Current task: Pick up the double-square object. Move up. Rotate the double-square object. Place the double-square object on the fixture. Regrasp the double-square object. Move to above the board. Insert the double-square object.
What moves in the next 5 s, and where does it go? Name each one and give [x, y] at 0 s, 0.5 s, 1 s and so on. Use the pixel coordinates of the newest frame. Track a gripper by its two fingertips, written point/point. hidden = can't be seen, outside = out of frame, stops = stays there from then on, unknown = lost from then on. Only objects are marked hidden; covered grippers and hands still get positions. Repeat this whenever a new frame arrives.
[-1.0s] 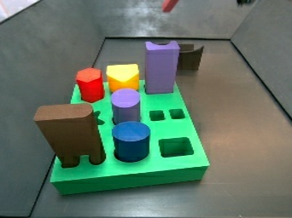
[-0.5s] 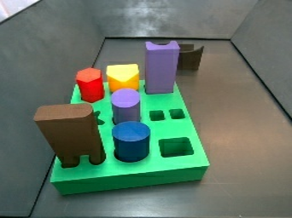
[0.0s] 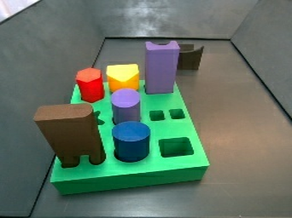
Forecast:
red double-square object: hidden [156, 4] [147, 10] [146, 14] [149, 21] [159, 29] [170, 41] [173, 55] [183, 69] [174, 72] [172, 75]
gripper: outside outside outside outside outside outside [177, 16]/[158, 7] [168, 46]/[161, 35] [179, 60]/[174, 48] [172, 65]/[165, 53] [168, 69]/[162, 56]

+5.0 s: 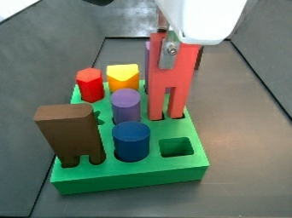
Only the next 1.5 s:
red double-square object: [172, 75] [174, 75] [175, 89] [176, 97]
gripper: [168, 69]/[162, 56] [170, 70]/[165, 57] [177, 90]/[172, 77] [175, 96]/[170, 83]

